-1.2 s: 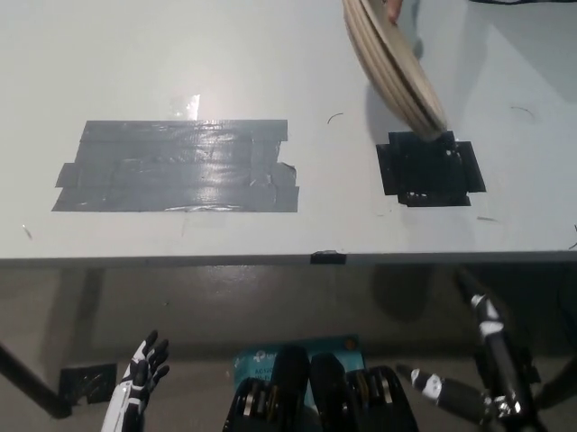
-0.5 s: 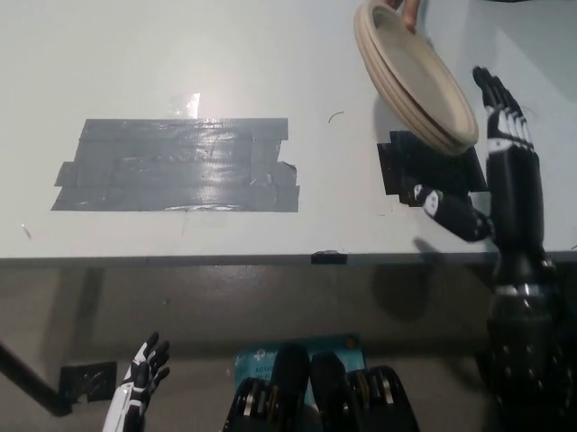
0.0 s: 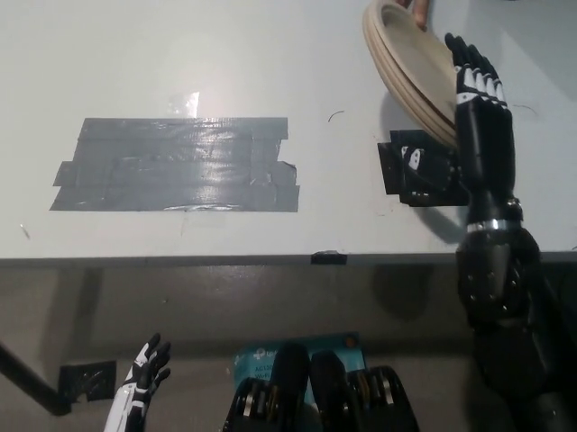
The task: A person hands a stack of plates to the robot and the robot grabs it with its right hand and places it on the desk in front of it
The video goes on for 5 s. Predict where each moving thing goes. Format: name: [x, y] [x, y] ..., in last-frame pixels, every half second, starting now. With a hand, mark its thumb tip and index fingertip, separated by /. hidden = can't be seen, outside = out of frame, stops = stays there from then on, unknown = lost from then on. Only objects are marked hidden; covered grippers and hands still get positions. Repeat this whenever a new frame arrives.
stack of beige plates: [424, 73] [421, 73] [418, 69] [449, 35] [454, 74] [432, 148] [421, 141] stops
left robot hand: [146, 365]/[158, 335] [146, 365]/[158, 335] [146, 365]/[158, 335] [146, 362]/[158, 332] [146, 355]/[158, 326] [147, 350]/[158, 320] [149, 353]/[160, 323] [151, 357]/[161, 328] [155, 350]/[163, 322] [158, 332]/[166, 304] [160, 327]/[168, 298]
right robot hand: [397, 148]/[449, 36] [399, 113]/[435, 18] [405, 100]/[426, 80] [426, 58]/[462, 47] [434, 96]/[460, 86] [424, 180]/[427, 172] [411, 186]/[409, 145] [411, 200]/[420, 110] [421, 220]/[437, 114] [419, 291]/[445, 170] [411, 373]/[442, 240]

